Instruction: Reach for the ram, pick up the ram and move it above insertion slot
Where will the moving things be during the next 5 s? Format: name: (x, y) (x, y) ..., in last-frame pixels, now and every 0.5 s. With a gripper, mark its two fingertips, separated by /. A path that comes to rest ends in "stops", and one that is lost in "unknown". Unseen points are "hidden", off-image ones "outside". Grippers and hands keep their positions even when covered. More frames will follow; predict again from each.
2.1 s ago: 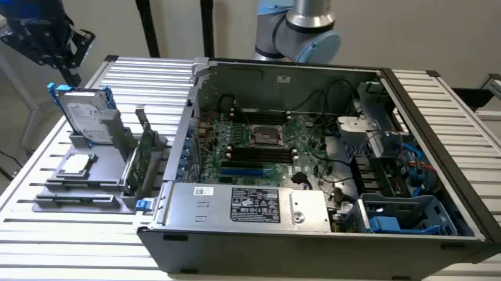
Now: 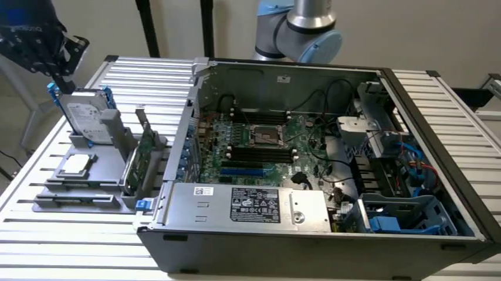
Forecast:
black two-finger gripper: (67, 94)/(71, 91) (60, 102)/(65, 100) (53, 111)/(59, 109) (47, 122)/(52, 119) (42, 131)/(48, 128) (41, 133)/(46, 130) stops

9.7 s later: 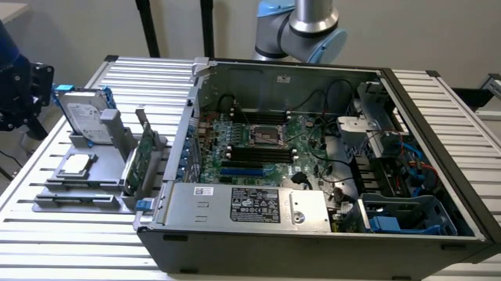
black two-finger gripper: (41, 139)/(45, 136) (41, 139)/(45, 136) (41, 140)/(45, 137) (41, 140)/(45, 137) (42, 140)/(45, 137) (41, 141)/(47, 134) (39, 144)/(49, 130) (40, 148)/(51, 133) (41, 151)/(53, 136) (43, 155)/(54, 140) (45, 158)/(55, 143)

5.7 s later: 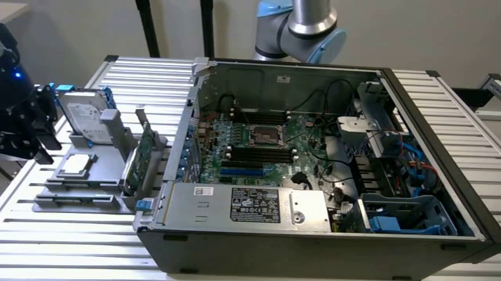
black two-finger gripper: (48, 163)/(58, 148) (51, 167)/(60, 152) (54, 171)/(63, 156) (57, 174)/(65, 159) (60, 177)/(67, 162) (62, 180)/(69, 165) (65, 183)/(71, 169) (67, 187)/(73, 172) (69, 190)/(75, 176) (71, 193)/(76, 179) (73, 195)/(78, 181)

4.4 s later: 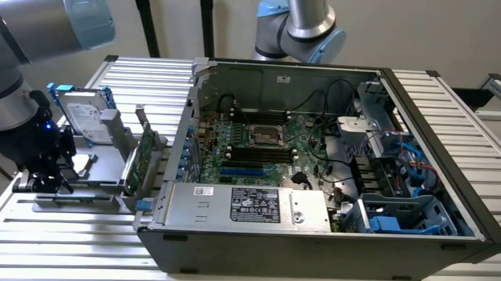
black two-finger gripper: (70, 193)/(76, 179) (72, 195)/(78, 181) (74, 197)/(80, 183) (76, 199)/(82, 185) (77, 200)/(83, 186) (79, 202)/(84, 188) (80, 203)/(85, 189) (81, 204)/(86, 190) (81, 205)/(87, 190) (83, 202)/(86, 193) (84, 201)/(85, 195)

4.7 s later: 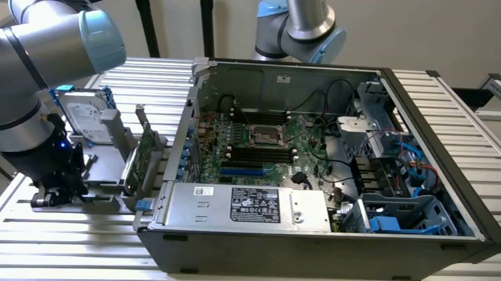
green RAM stick: (76, 199) (76, 198) (76, 197) (76, 197) (76, 197) (76, 197) (76, 197) (75, 197) (74, 195) (70, 190) (67, 185)
black two-finger gripper: (83, 201)/(85, 194) (84, 200)/(85, 196) (85, 200)/(85, 197) (85, 200)/(85, 197) (85, 200)/(85, 197) (85, 200)/(85, 197) (84, 200)/(85, 196) (84, 198)/(85, 195) (82, 196)/(83, 192) (79, 191)/(80, 188) (75, 186)/(76, 183)

